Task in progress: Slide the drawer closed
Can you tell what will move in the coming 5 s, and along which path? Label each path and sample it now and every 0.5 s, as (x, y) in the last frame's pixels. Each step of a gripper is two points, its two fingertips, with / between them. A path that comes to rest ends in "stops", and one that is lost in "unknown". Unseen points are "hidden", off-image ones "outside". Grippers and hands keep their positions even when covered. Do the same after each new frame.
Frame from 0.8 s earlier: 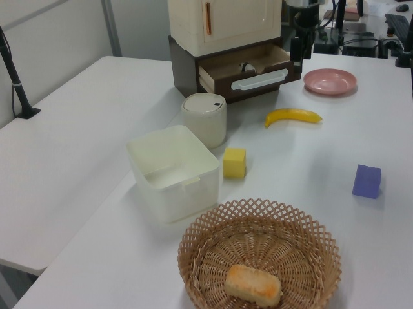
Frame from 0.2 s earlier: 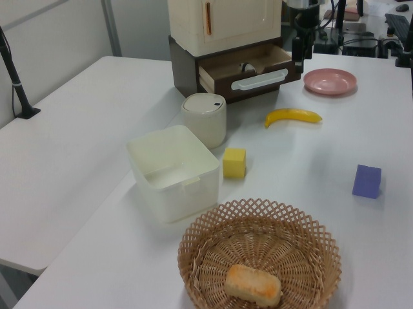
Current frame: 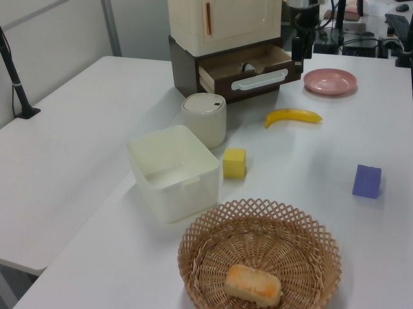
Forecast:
brown drawer with white handle: (249, 70) (249, 70) (249, 70) (249, 70) (249, 70) (247, 69) (244, 65) (240, 63) (236, 60) stops
gripper: (307, 59)/(300, 72) (307, 58)/(300, 69) (304, 66)/(301, 69) (304, 67)/(299, 69) (287, 79)/(281, 80) (267, 85)/(262, 86) (255, 73)/(250, 73) (250, 67)/(244, 67) (246, 62)/(241, 62) (244, 54)/(239, 54) (244, 47)/(239, 47)

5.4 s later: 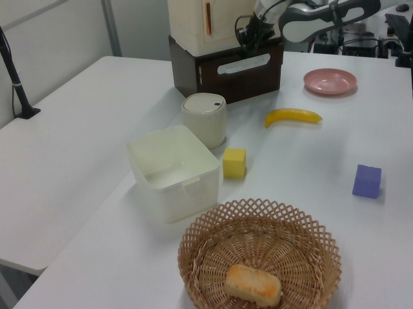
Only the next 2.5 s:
gripper: (249, 51)/(245, 51) (262, 78)/(258, 79) (249, 83)/(244, 84) (244, 66)/(239, 67) (244, 64)/(239, 65) (271, 65)/(266, 67)

